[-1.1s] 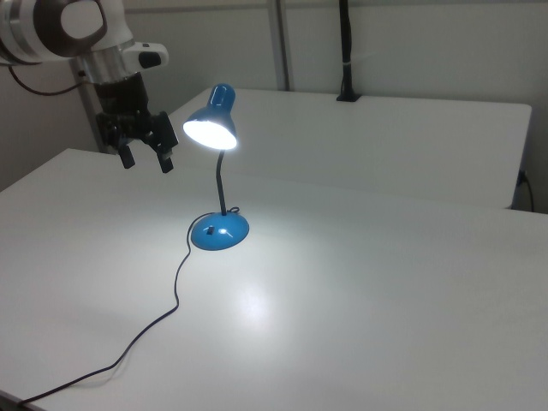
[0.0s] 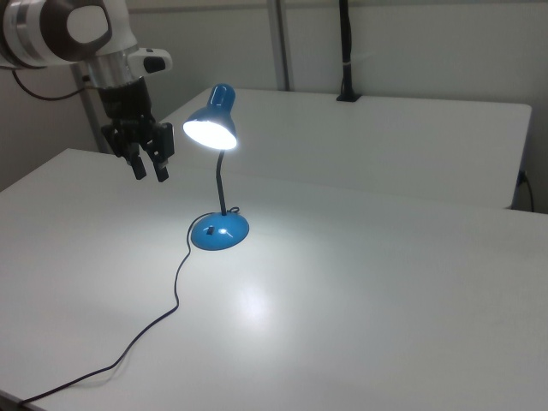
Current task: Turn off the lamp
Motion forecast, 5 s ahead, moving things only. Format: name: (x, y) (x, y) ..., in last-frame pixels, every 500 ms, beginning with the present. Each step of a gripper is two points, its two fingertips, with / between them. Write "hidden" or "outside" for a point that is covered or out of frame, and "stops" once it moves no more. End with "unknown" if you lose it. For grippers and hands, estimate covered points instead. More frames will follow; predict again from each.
gripper: (165, 179)/(144, 178) (155, 182)/(154, 182) (155, 178)/(155, 178) (162, 170)/(161, 170) (181, 191)/(180, 191) (193, 206)/(193, 206) (199, 210)/(199, 210) (206, 213)/(205, 213) (210, 219)/(209, 219) (209, 227)/(208, 227) (211, 232)/(211, 232)

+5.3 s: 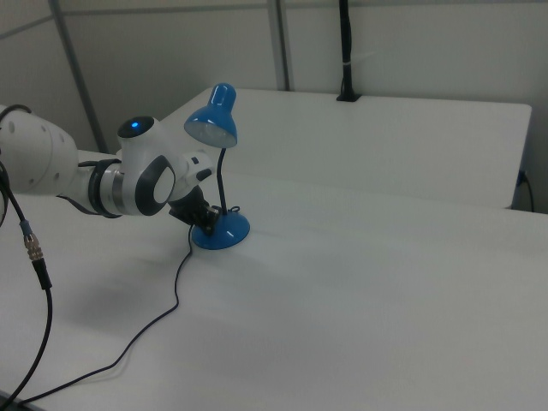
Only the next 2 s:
gripper: (210, 233)/(210, 233) (200, 241)/(200, 241) (174, 206)/(169, 205) (168, 163)/(133, 162) (166, 158)/(130, 157)

